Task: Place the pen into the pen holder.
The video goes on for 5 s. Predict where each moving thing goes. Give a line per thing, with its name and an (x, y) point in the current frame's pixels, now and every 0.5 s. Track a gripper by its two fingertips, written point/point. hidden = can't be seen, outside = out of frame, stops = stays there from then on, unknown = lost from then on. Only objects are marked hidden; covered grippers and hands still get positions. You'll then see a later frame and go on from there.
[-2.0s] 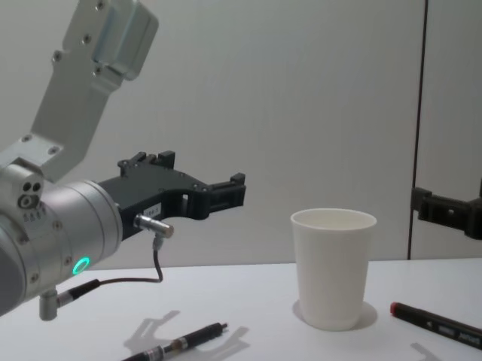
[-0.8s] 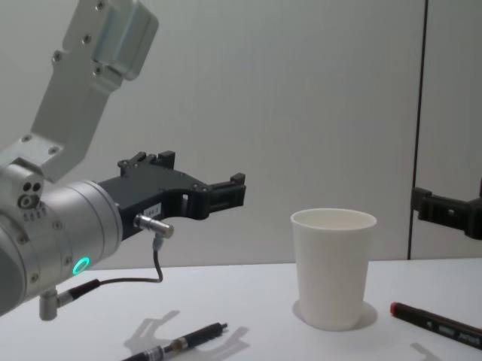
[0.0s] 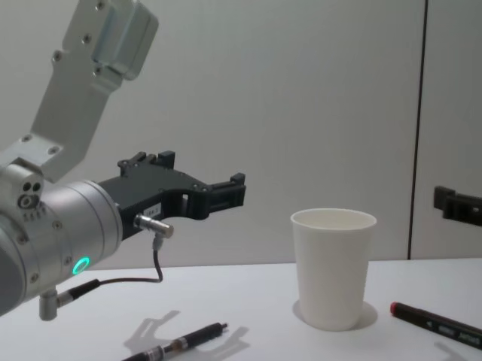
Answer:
right gripper: (439, 197)/(480, 185) (472, 203)/(480, 191) outside outside (474, 272)/(480, 250) (461, 286)/(480, 263) (442, 309)/(480, 284) (433, 329)/(480, 301) (419, 332)/(473, 305) (415, 334)/(470, 309) (416, 337)/(471, 313)

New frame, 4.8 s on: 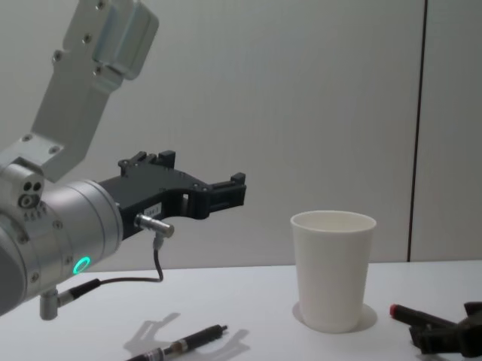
black marker with red ends: (448, 330) (449, 332) (450, 334) (451, 335) (451, 335) (451, 334) (451, 333) (452, 332) (453, 326) (453, 284) (453, 219)
right gripper: (416, 336)/(471, 311) (416, 339)/(472, 316) (418, 340)/(465, 322) (421, 341)/(459, 326) (422, 339)/(455, 326) (426, 337)/(453, 326) (431, 335)/(453, 325) (436, 332)/(453, 324) (438, 325)/(455, 317) (439, 282)/(456, 274) (438, 215)/(456, 207)

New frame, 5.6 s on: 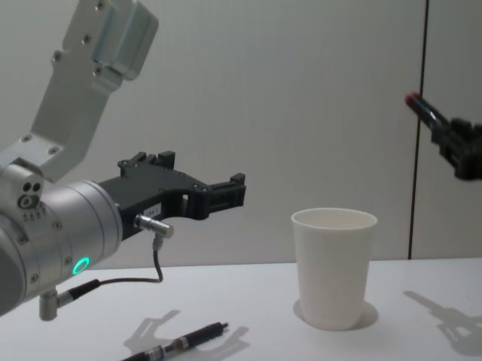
black marker with red ends: (453, 141) (428, 110) (391, 116) (356, 128) (329, 141) (314, 155) hidden hidden hidden (330, 242) (335, 245)
right gripper: (438, 135)/(457, 126) (409, 97)/(429, 89) (373, 102)/(392, 94) (338, 114)/(356, 105) (311, 126)/(328, 117) (296, 139)/(313, 131) (287, 146)/(313, 134) (279, 147)/(320, 132) (271, 148)/(327, 129) (303, 111)/(362, 99) (335, 98)/(397, 90)

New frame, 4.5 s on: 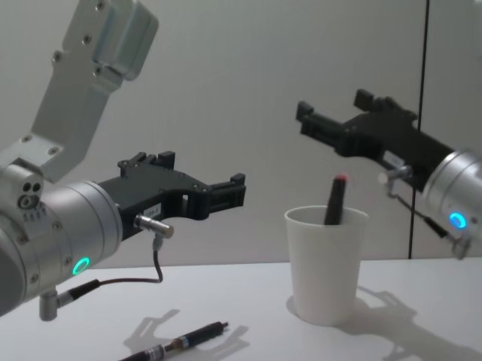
left gripper: (168, 159)/(239, 182) (168, 159)/(239, 182) (168, 159)/(239, 182) (168, 159)/(239, 182) (168, 160)/(238, 182) (166, 160)/(236, 183) (162, 162)/(231, 185) (149, 176)/(215, 199) (142, 201)/(203, 225) (142, 229)/(199, 255) (143, 265)/(196, 297)
right gripper: (303, 111)/(362, 99) (335, 98)/(397, 90) (357, 124)/(420, 117) (391, 166)/(457, 156) (415, 195)/(480, 184) stops

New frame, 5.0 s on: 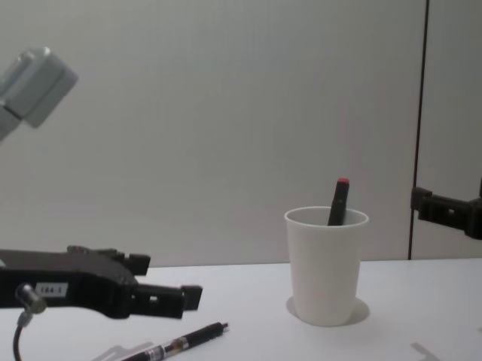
left gripper: (143, 265)/(196, 297) (132, 302)/(182, 337) (121, 323)/(172, 359) (114, 331)/(165, 359) (110, 335)/(161, 359) (109, 335)/(159, 359) (114, 337)/(160, 359) (120, 341)/(160, 359) (127, 345)/(161, 359) (135, 352)/(151, 359) (137, 354)/(146, 359)

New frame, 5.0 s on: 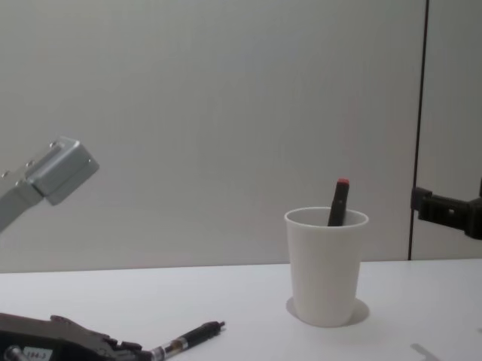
black and silver click pen: (166, 350) (163, 329) (153, 247) (152, 170) (183, 119) (229, 106) (264, 105) (282, 105) (287, 105) stops
left gripper: (137, 354)/(146, 359) (139, 332)/(149, 339) (129, 253)/(139, 259) (127, 179)/(138, 184) (157, 131)/(168, 134) (202, 119)/(214, 122) (235, 120)/(247, 124) (252, 120)/(264, 124) (257, 120)/(269, 124) stops
right gripper: (416, 198)/(480, 186) (416, 198)/(480, 186) (416, 198)/(480, 186) (416, 198)/(480, 186) (416, 198)/(480, 186) (416, 198)/(480, 186) (416, 198)/(480, 186) (421, 192)/(480, 185) (428, 183)/(480, 185) (429, 149)/(480, 166) (423, 117)/(474, 148)

